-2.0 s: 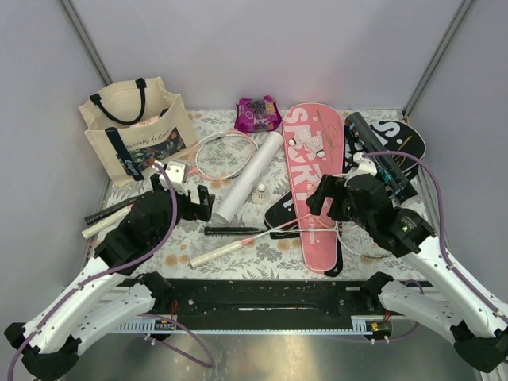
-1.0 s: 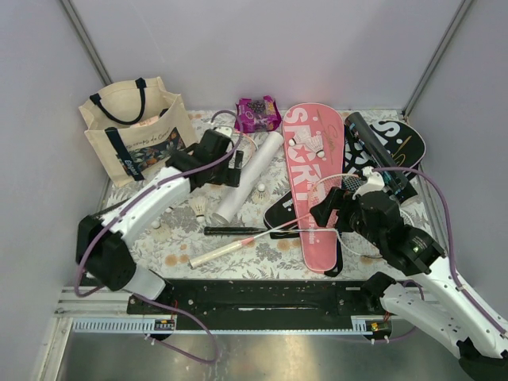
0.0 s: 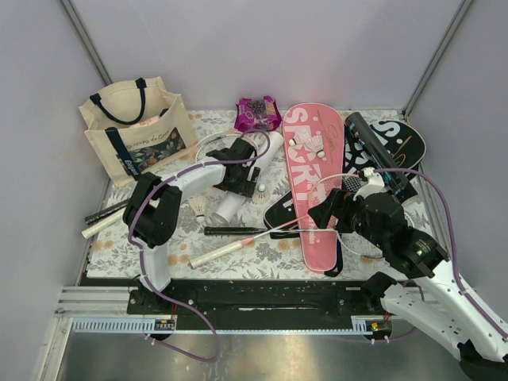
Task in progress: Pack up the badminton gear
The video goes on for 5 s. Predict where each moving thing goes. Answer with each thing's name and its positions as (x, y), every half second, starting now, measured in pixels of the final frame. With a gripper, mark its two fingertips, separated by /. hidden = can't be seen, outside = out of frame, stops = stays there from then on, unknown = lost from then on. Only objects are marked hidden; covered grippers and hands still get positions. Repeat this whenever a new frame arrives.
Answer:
white shuttlecock tube: (248, 178) (247, 178) (247, 177) (243, 172) (239, 167) (234, 162) (230, 156) (230, 156) (229, 155) (229, 154) (234, 154)
clear tube lid: (219, 219) (218, 219) (218, 219) (221, 214) (224, 208) (229, 203) (235, 197) (235, 196) (237, 195) (244, 197) (253, 200)
robot's left gripper: (226, 190)/(247, 196) (227, 192)/(246, 197) (228, 193)/(246, 197) (228, 180)/(247, 182) (230, 178)/(247, 173) (230, 175)/(243, 162) (229, 176)/(239, 160) (230, 177)/(237, 161) (231, 175)/(239, 159) (234, 175)/(241, 160) (238, 176)/(247, 162)
robot's right gripper: (309, 210)/(333, 211) (310, 210)/(333, 211) (310, 210)/(333, 211) (308, 208)/(331, 209) (297, 202)/(317, 203) (267, 197)/(283, 193) (248, 200)/(262, 193) (246, 194)/(254, 190) (246, 192)/(253, 188) (256, 193)/(256, 193) (264, 197)/(264, 197)

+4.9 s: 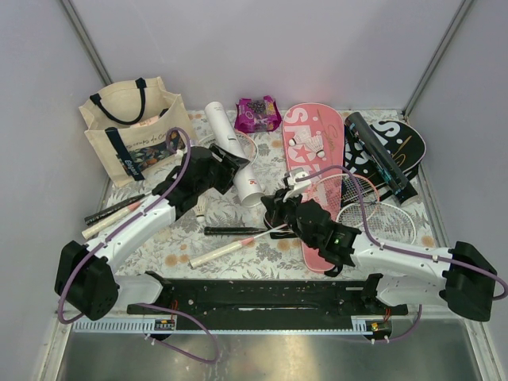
white shuttlecock tube: (233, 154) (236, 157) (238, 159) (242, 163) (229, 162) (218, 160) (195, 161) (170, 165) (141, 169) (121, 171) (113, 173)
clear tube lid: (252, 200) (256, 204) (258, 205) (263, 207) (268, 203) (275, 181) (275, 172) (273, 175) (273, 175) hidden (273, 175)
robot's left gripper: (237, 176)/(246, 161) (241, 179)/(250, 165) (240, 179)/(250, 165) (244, 181)/(255, 167) (233, 177)/(245, 164) (220, 178)/(233, 166) (196, 177)/(208, 164) (175, 188)/(185, 174) (153, 193)/(163, 176) (136, 193)/(144, 175) (131, 196)/(139, 178)
robot's right gripper: (263, 197)/(263, 197) (267, 200)/(267, 200) (267, 201)/(267, 201) (273, 203)/(273, 203) (278, 203)/(278, 203) (285, 189)/(285, 189) (281, 169)/(281, 169) (281, 174)/(284, 175) (258, 171)/(267, 172) (188, 174)/(200, 172) (176, 190)/(188, 189)

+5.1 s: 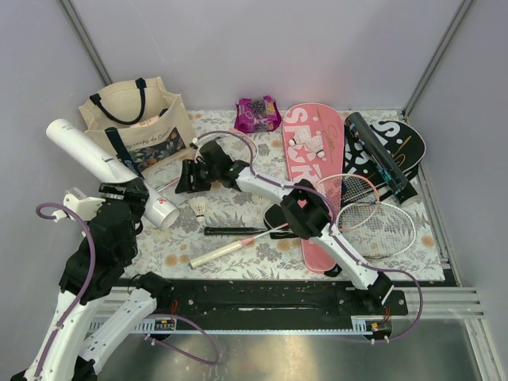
white shuttlecock tube: (113, 174) (113, 177) (104, 187) (122, 195) (139, 201) (145, 204) (146, 206) (151, 212) (152, 211) (155, 206) (158, 206)
white shuttlecock: (198, 206) (196, 206) (188, 178) (210, 192) (211, 205) (201, 216) (194, 220) (188, 225) (189, 228) (190, 225) (192, 225)
white shuttlecock: (199, 210) (198, 211) (213, 211) (221, 216) (224, 217) (225, 217) (225, 217) (225, 217) hidden hidden hidden
robot's left gripper: (130, 196)/(138, 179) (131, 198)/(139, 180) (125, 205)/(129, 185) (139, 208)/(140, 187) (155, 214)/(155, 193) (158, 215)/(156, 193) (158, 219)/(158, 197) (161, 226)/(164, 204) (161, 225)/(164, 203) (164, 219)/(166, 198) (166, 220)/(168, 198)
robot's right gripper: (177, 193)/(187, 192) (174, 200)/(175, 200) (191, 176)/(191, 176) (227, 189)/(227, 189) (217, 207)/(217, 207) (206, 226)/(206, 226) (199, 224)/(199, 224) (192, 229)/(192, 227) (194, 238)/(193, 220) (205, 244)/(206, 214) (203, 238)/(208, 207)

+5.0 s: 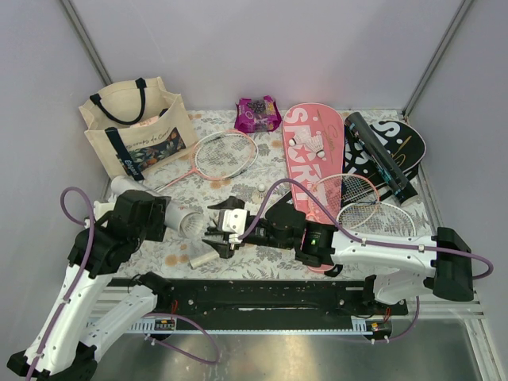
white shuttlecock tube: (158, 206) (160, 208) (157, 206) (163, 204) (162, 201) (160, 202) (160, 201) (153, 195) stops
robot's left gripper: (166, 220)/(168, 198) (169, 220)/(171, 199) (171, 221)/(173, 200) (172, 217)/(174, 196) (170, 215)/(174, 195) (169, 219)/(175, 200) (168, 218)/(173, 199) (162, 209)/(167, 189) (167, 208)/(171, 188) stops
robot's right gripper: (203, 238)/(208, 207) (190, 222)/(196, 195) (184, 214)/(193, 188) (206, 221)/(217, 188) (262, 152)/(281, 136) (286, 127)/(304, 121) (292, 128)/(308, 128) (291, 130)/(306, 132) (291, 133)/(307, 135) (295, 125)/(311, 127) (295, 126)/(307, 130)

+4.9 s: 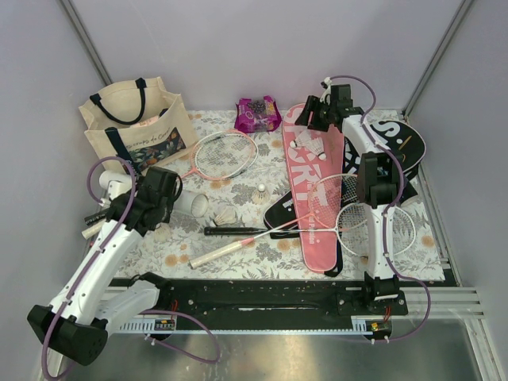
white shuttlecock tube: (154, 194) (156, 195) (160, 198) (163, 198) stops
white shuttlecock: (301, 140) (308, 144) (302, 139) (264, 163) (227, 187) (216, 196) (208, 202) (203, 202) stops
white shuttlecock: (317, 148) (320, 158) (320, 159) (321, 157) stops
robot's left gripper: (166, 206)/(170, 186) (168, 206)/(171, 186) (172, 210)/(174, 190) (179, 209)/(181, 189) (179, 209)/(181, 188) (180, 209)/(181, 189) (181, 209)/(182, 188) (180, 209)/(181, 188) (181, 208)/(182, 187) (181, 205)/(182, 184) (180, 204)/(181, 183)
robot's right gripper: (296, 124)/(308, 128) (301, 141)/(304, 142) (294, 137)/(294, 137) (233, 182)/(233, 182) (223, 192)/(223, 192) (216, 205)/(216, 205) (206, 207)/(207, 198) (216, 220)/(215, 200) (213, 208)/(213, 208) (207, 205)/(208, 201) (220, 212)/(227, 189)

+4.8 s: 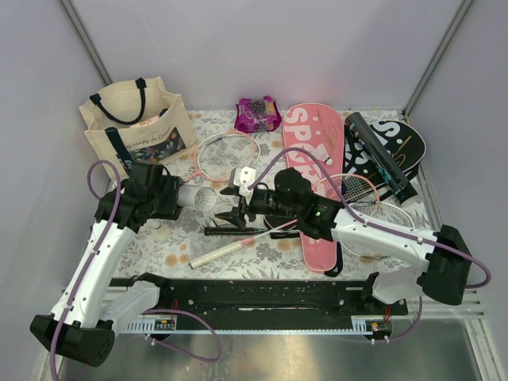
white shuttlecock tube: (165, 194) (163, 196) (161, 199) (161, 204) (162, 204) (163, 205) (164, 206) (165, 206) (166, 204) stops
white shuttlecock: (203, 198) (198, 210) (194, 220) (194, 225) (195, 225) (197, 222) (198, 220) (199, 218) hidden hidden hidden
white shuttlecock: (321, 155) hidden hidden (321, 155) (321, 156) (295, 172) (268, 188) (238, 206) (211, 214) (200, 215) (199, 213)
robot's left gripper: (181, 204)/(182, 184) (176, 204)/(178, 183) (169, 214)/(173, 194) (169, 219)/(174, 199) (170, 218)/(174, 199) (170, 218)/(174, 199) (174, 217)/(178, 198) (177, 216)/(180, 196) stops
robot's right gripper: (215, 215)/(220, 193) (262, 163)/(278, 155) (306, 147)/(323, 150) (317, 139)/(333, 144) (318, 148)/(330, 151) (331, 156)/(331, 156) (299, 161)/(299, 161) (232, 209)/(232, 209) (206, 208)/(206, 208) (200, 205)/(200, 205) (197, 207)/(199, 203)

